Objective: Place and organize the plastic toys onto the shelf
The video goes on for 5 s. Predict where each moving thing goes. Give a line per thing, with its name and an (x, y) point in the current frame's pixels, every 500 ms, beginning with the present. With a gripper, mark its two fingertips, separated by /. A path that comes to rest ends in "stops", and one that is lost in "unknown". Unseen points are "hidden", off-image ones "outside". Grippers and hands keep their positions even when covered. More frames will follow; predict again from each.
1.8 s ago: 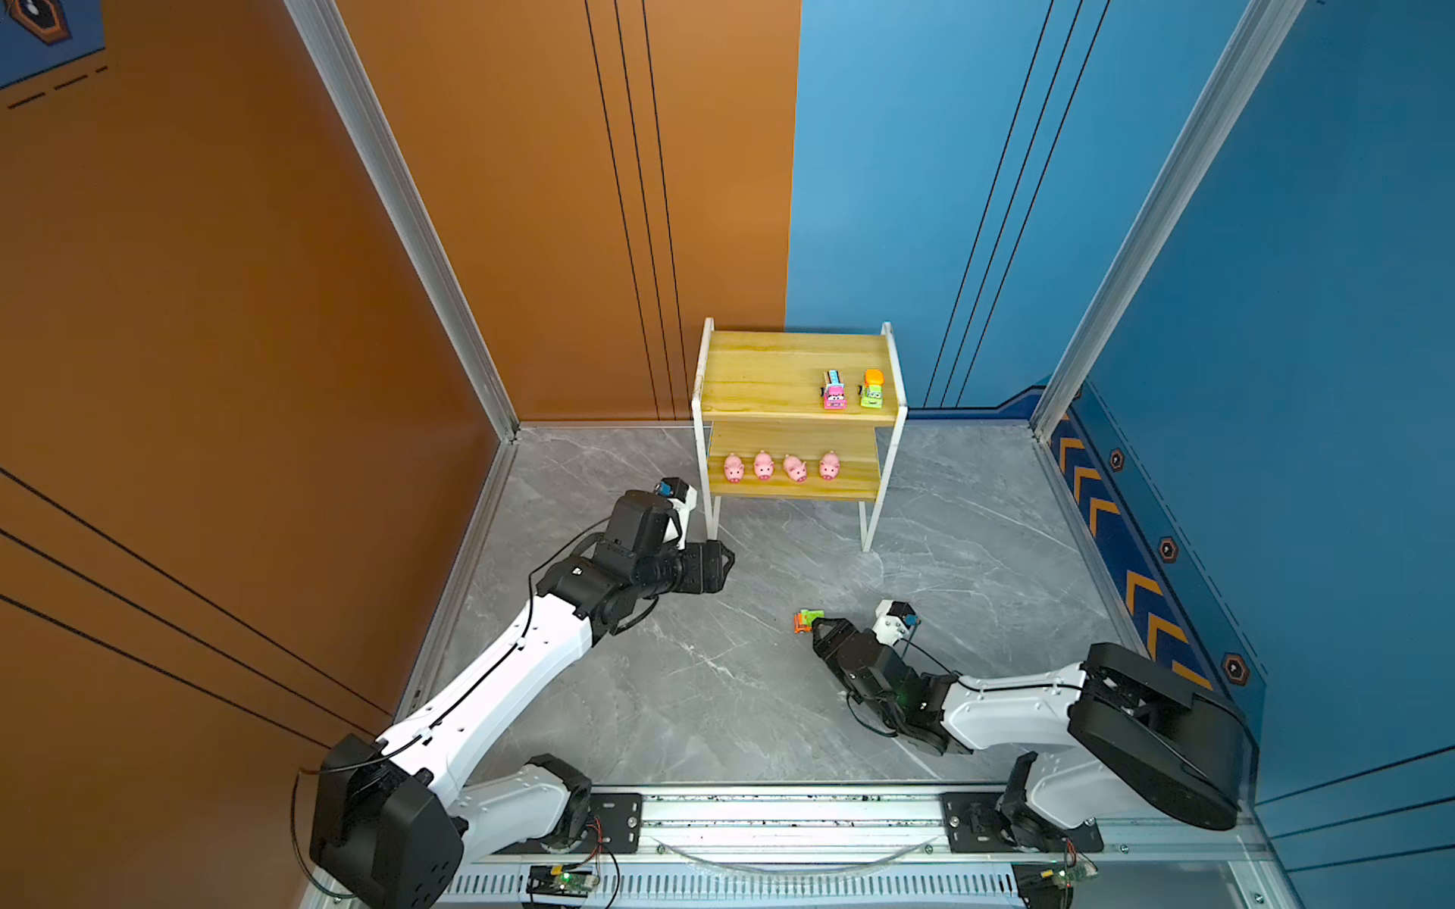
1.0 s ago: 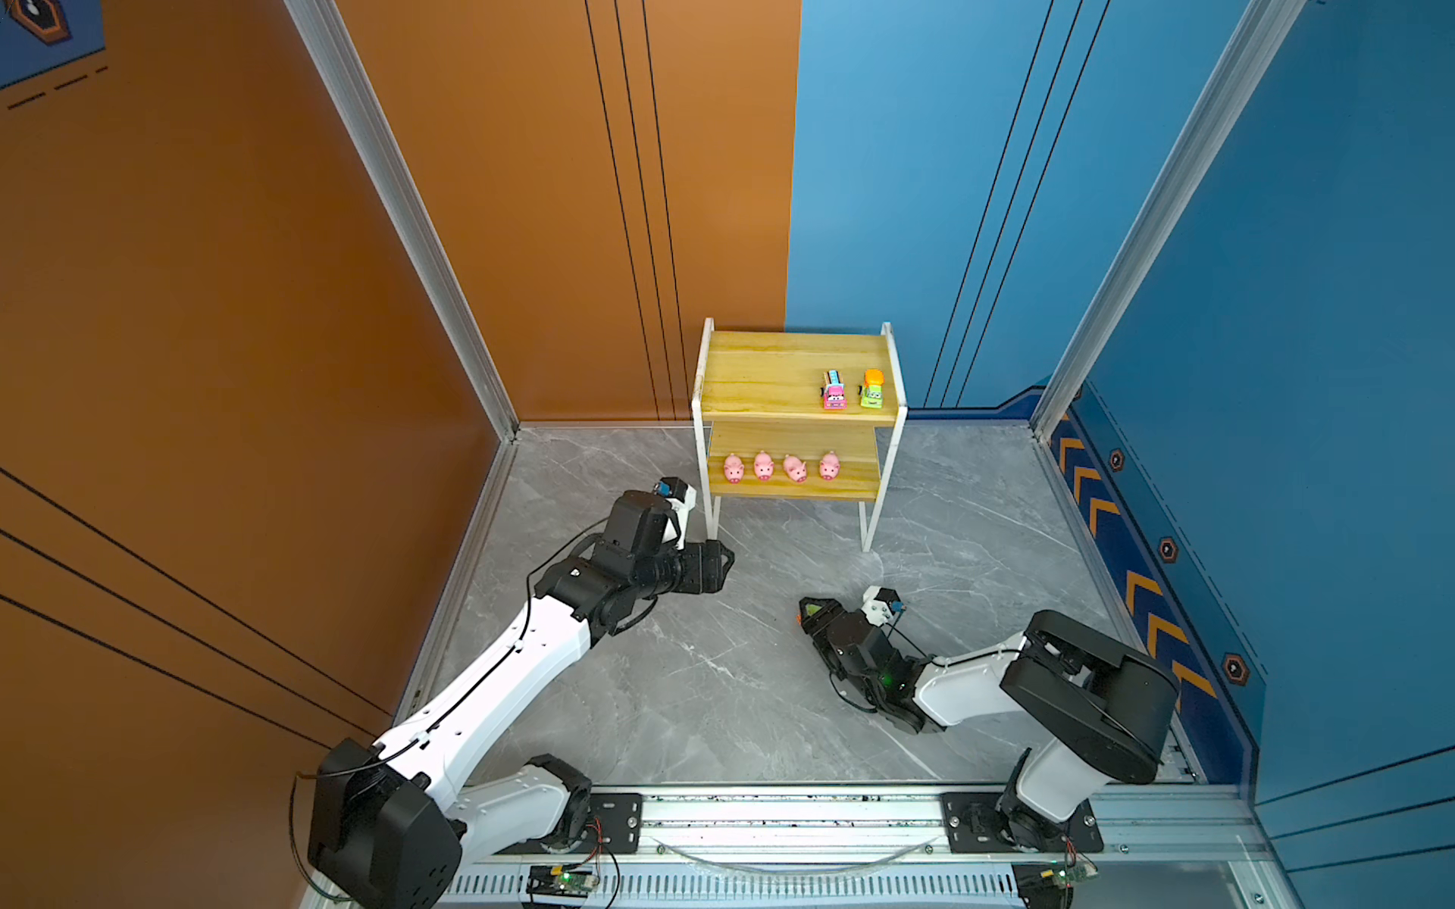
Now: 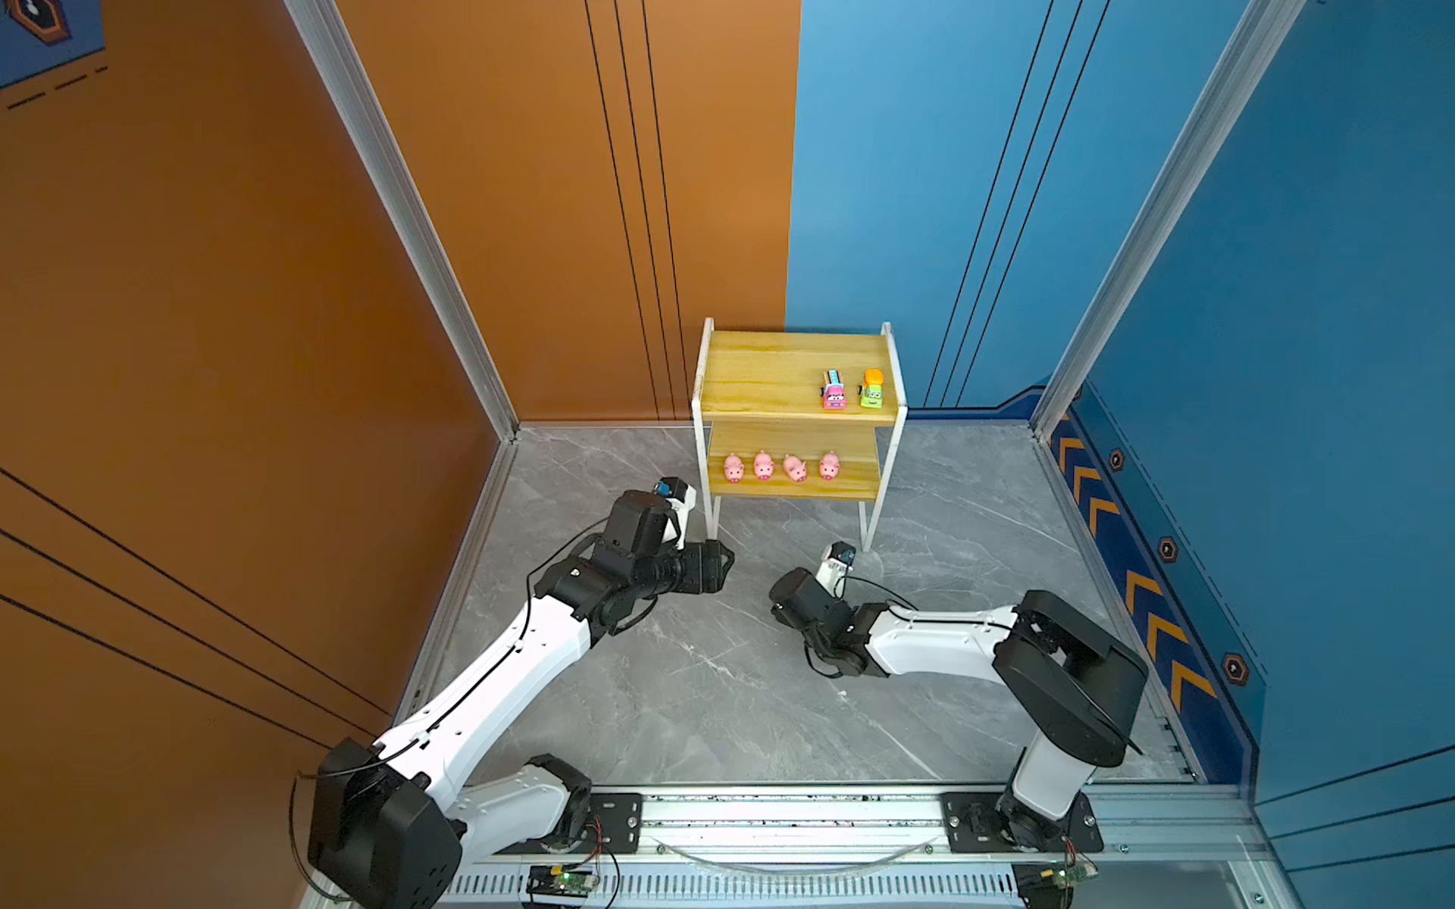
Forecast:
green and orange toy car: hidden hidden hidden (787, 606) (762, 618) (755, 620) (754, 618) (749, 618) (745, 620) (756, 596) (788, 534)
robot's right gripper: (784, 586)/(815, 600) (794, 607)/(824, 615) (804, 611)/(820, 612) (777, 614)/(790, 608) (750, 631)/(767, 619) (746, 630)/(766, 614) (749, 627)/(766, 614) (746, 624)/(757, 615) (742, 626)/(752, 617) (741, 619)/(752, 609) (773, 574)/(786, 565)

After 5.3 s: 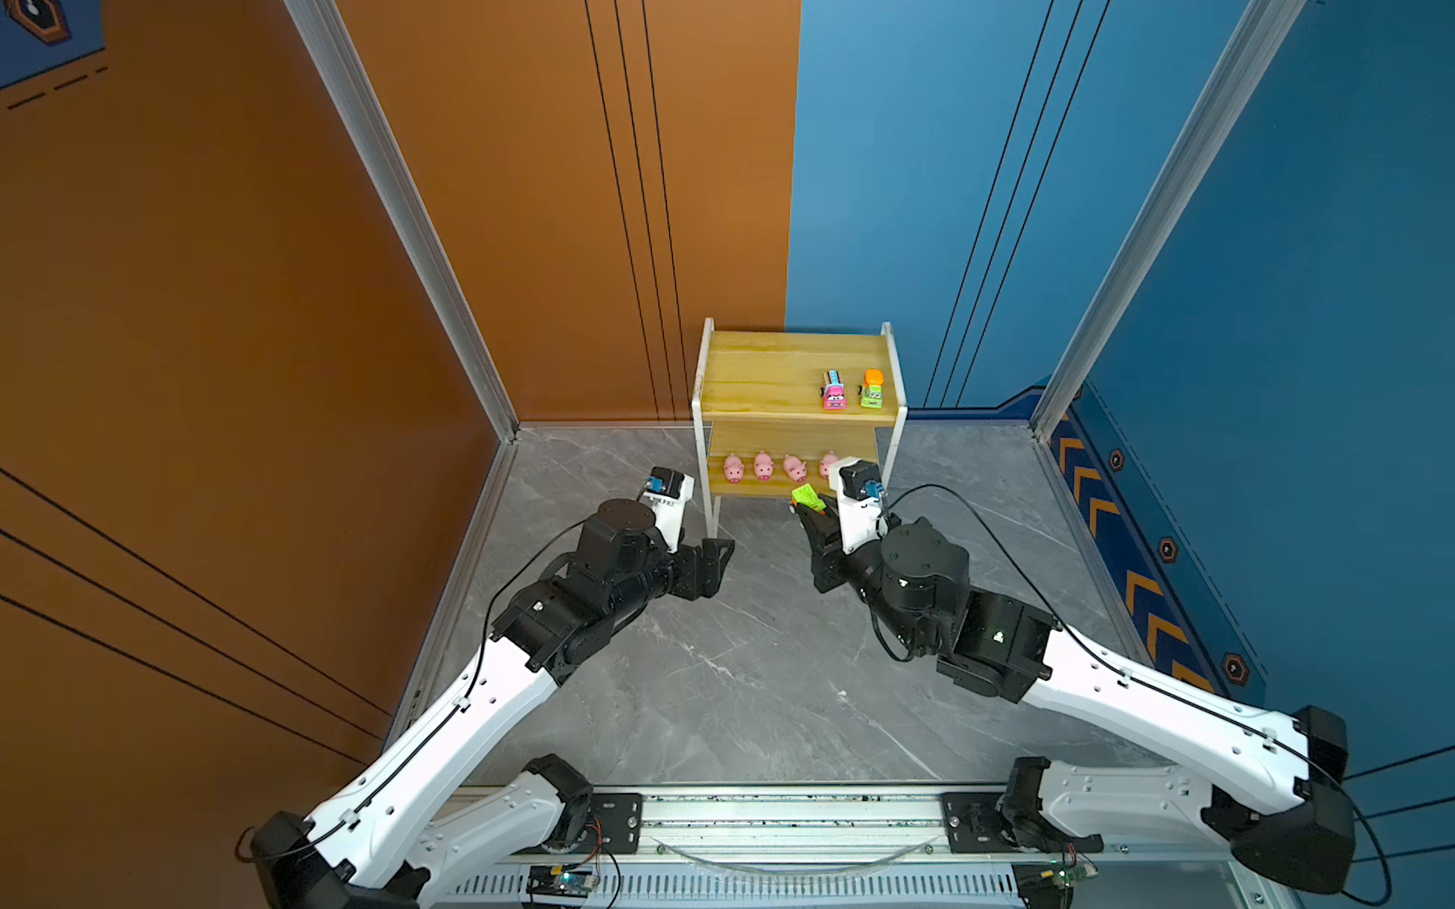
green and orange toy car: (807, 498) (796, 408) hidden hidden hidden hidden hidden (798, 389) stops
robot's left gripper: (687, 534)/(733, 546) (681, 530)/(728, 544) (674, 540)/(722, 558) (674, 535)/(721, 551) (674, 535)/(721, 551) (675, 535)/(721, 550) (661, 532)/(708, 541) (572, 553)/(615, 535) (544, 583)/(586, 561) (554, 579)/(595, 563) (572, 577)/(593, 570)
robot's right gripper: (800, 506)/(816, 499) (791, 410)/(809, 407) (785, 383)/(803, 382) (789, 383)/(806, 383) (787, 381)/(804, 382) (783, 377)/(819, 380) (758, 368)/(808, 365) (799, 488)/(851, 467) (762, 600)/(800, 572) (753, 607)/(788, 578) (757, 612)/(791, 585)

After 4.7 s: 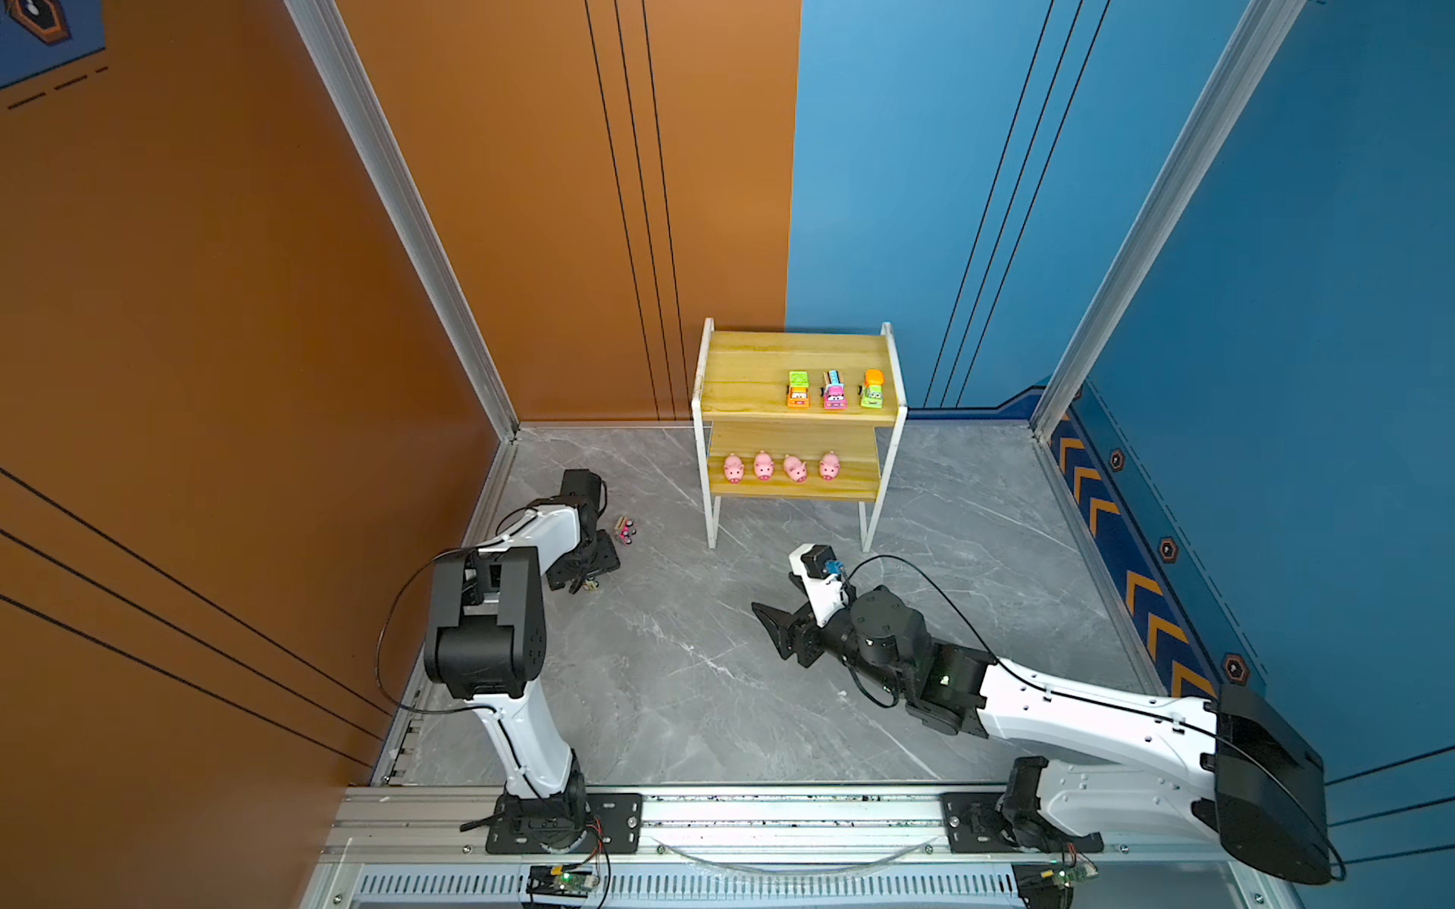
green and grey toy truck: (587, 582) (598, 584) hidden hidden hidden hidden (732, 598) (729, 598) (727, 596) hidden hidden
robot's left gripper: (564, 580)/(602, 567) (587, 574)/(606, 570) (640, 593)/(657, 602) (707, 595)/(718, 610) (739, 592)/(754, 614) (715, 586)/(743, 599) (655, 593)/(691, 592) (664, 596)/(699, 590) (661, 592)/(695, 584) (655, 587)/(689, 577) (642, 583)/(676, 571)
robot's right gripper: (754, 606)/(788, 578) (762, 614)/(796, 589) (828, 584)/(865, 571) (911, 582)/(949, 580) (915, 590)/(955, 589) (906, 596)/(945, 591) (783, 622)/(816, 609) (737, 593)/(764, 593) (718, 593)/(743, 593) (710, 598)/(727, 594) (743, 595)/(759, 585)

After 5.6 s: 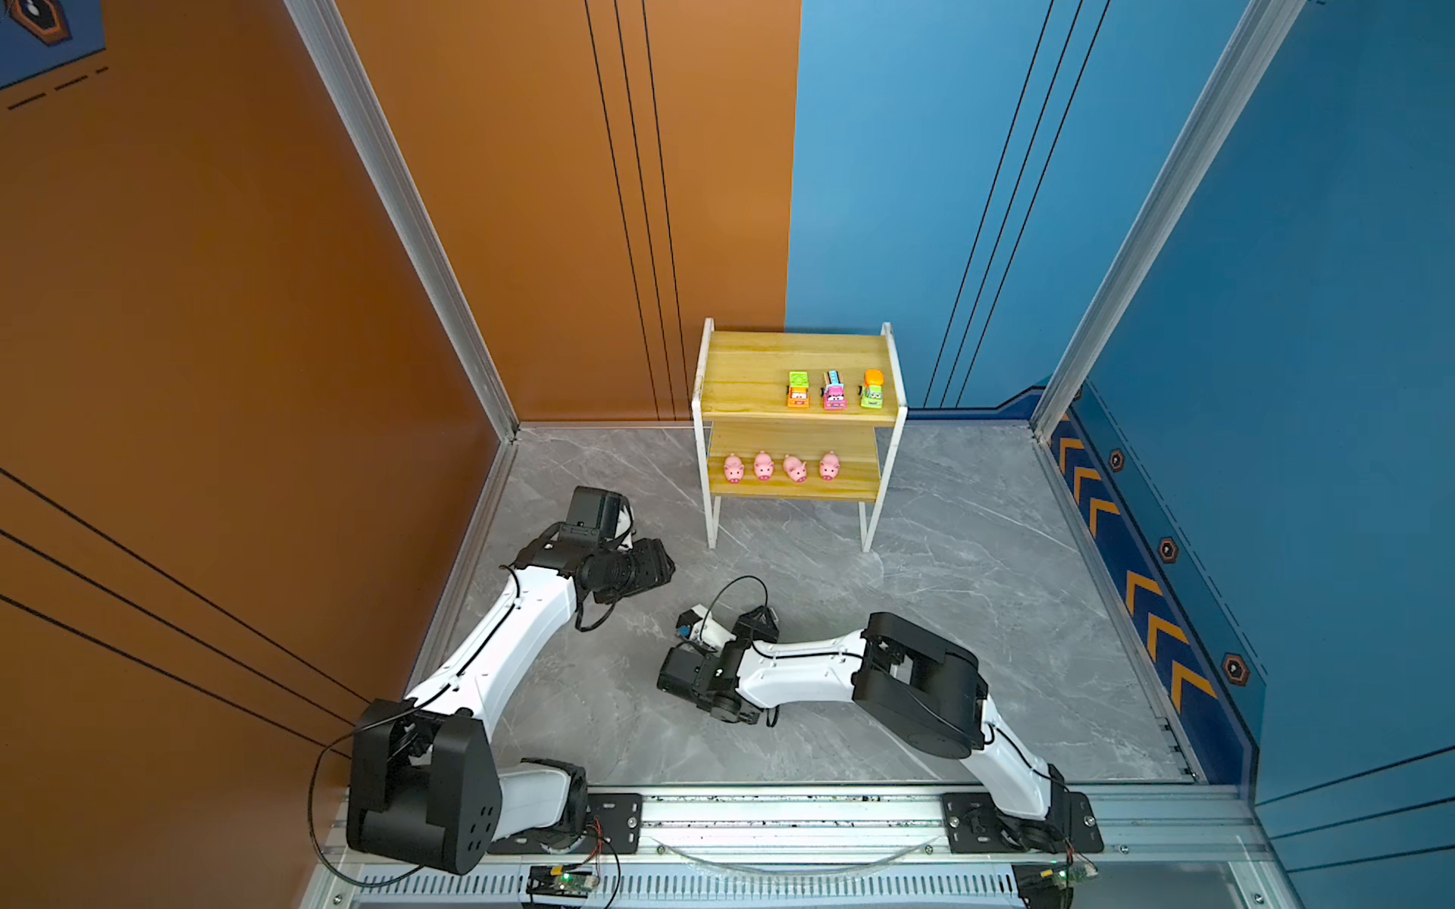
green and grey toy truck: hidden hidden hidden hidden hidden (765, 618) (771, 616) (777, 616) (762, 616) (724, 616) (709, 616)
robot's right gripper: (759, 622)/(764, 608) (753, 633)/(757, 614) (736, 655)/(751, 619) (729, 627)/(771, 608) (744, 630)/(787, 625) (763, 631)/(803, 626) (773, 628)/(810, 621) (791, 628)/(828, 621) (795, 614)/(832, 607) (747, 579)/(783, 579) (748, 634)/(784, 624)

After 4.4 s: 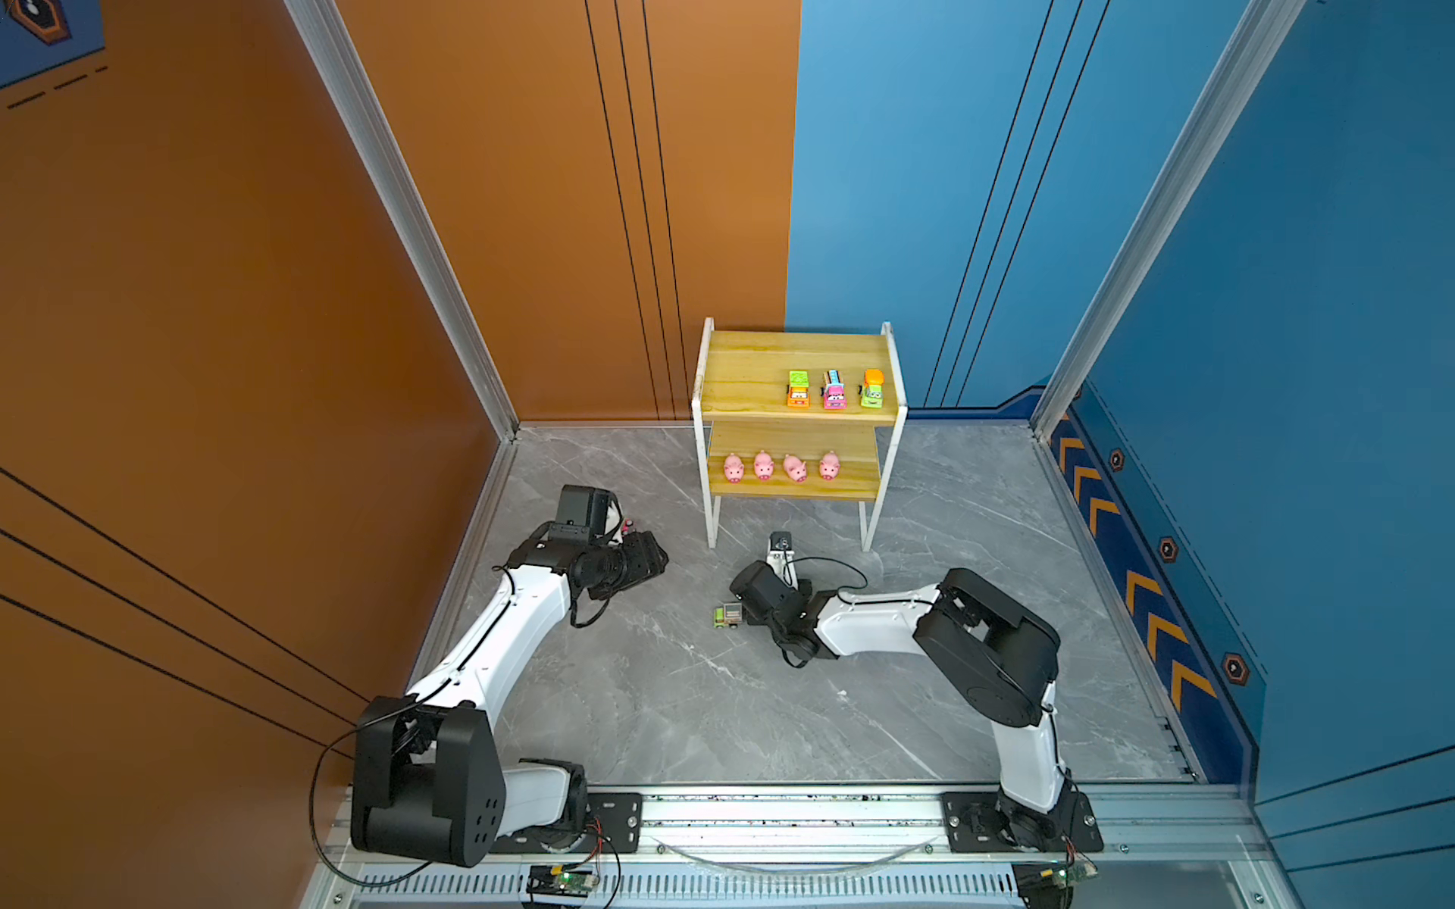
green and grey toy truck: (727, 616) (709, 616) (709, 616) (709, 614) (711, 611) (714, 607) (714, 607) (711, 609) (707, 611) hidden (725, 448)
robot's left gripper: (633, 575)/(667, 559) (652, 592)/(686, 580) (671, 587)/(696, 579) (677, 595)/(698, 590) (684, 609)/(704, 605) (685, 628)/(706, 624) (645, 593)/(676, 585) (646, 584)/(678, 575) stops
robot's right gripper: (752, 587)/(789, 587) (761, 614)/(798, 608) (724, 650)/(753, 635) (722, 630)/(745, 620) (723, 614)/(746, 606) (729, 595)/(755, 588) (726, 622)/(762, 608) (697, 622)/(738, 608) (704, 603)/(728, 597) (703, 580)/(720, 574) (722, 396)/(744, 393)

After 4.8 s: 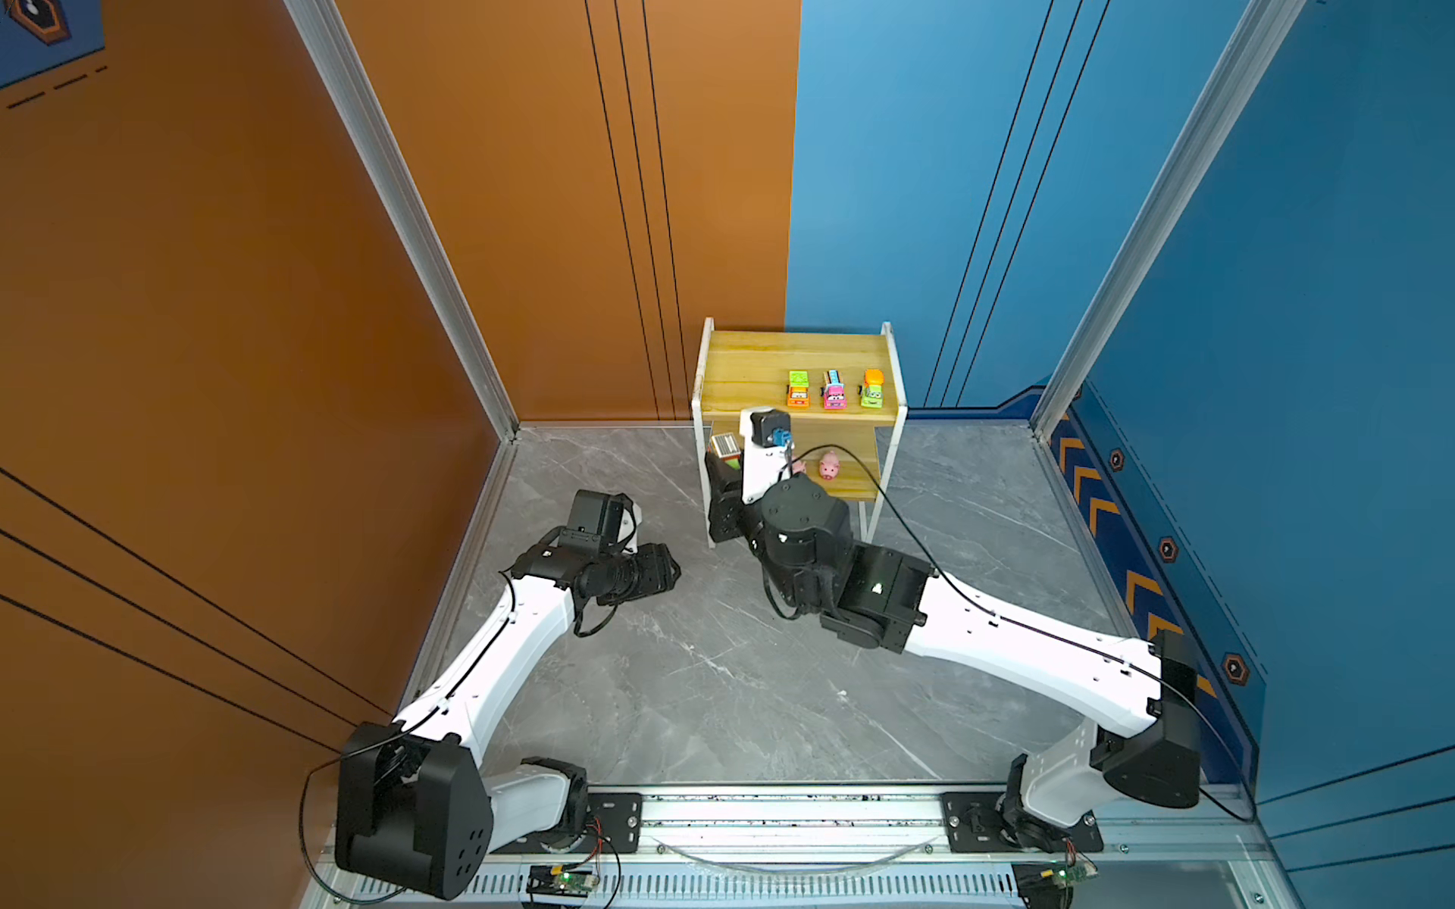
green and grey toy truck: (725, 448) hidden hidden hidden hidden hidden (757, 391) stops
small pink toy car: hidden hidden hidden hidden hidden hidden (625, 529) (625, 531) (625, 532) (635, 566) (641, 586)
robot's left gripper: (647, 581)/(679, 572) (648, 582)/(681, 573) (650, 583)/(683, 574) (650, 583)/(683, 574) (651, 583)/(684, 575) (651, 583)/(684, 575) (622, 582)/(659, 568) (596, 520)/(635, 509) (608, 525)/(638, 522) (620, 539)/(636, 539) (650, 608)/(668, 612)
robot's right gripper: (708, 458)/(730, 454) (719, 370)/(740, 367) (741, 378)/(761, 376) (746, 379)/(766, 378) (745, 382)/(773, 380) (729, 382)/(769, 378) (739, 401)/(795, 384) (782, 588)/(823, 562) (775, 577)/(812, 556) (776, 568)/(813, 551) (818, 580)/(855, 569)

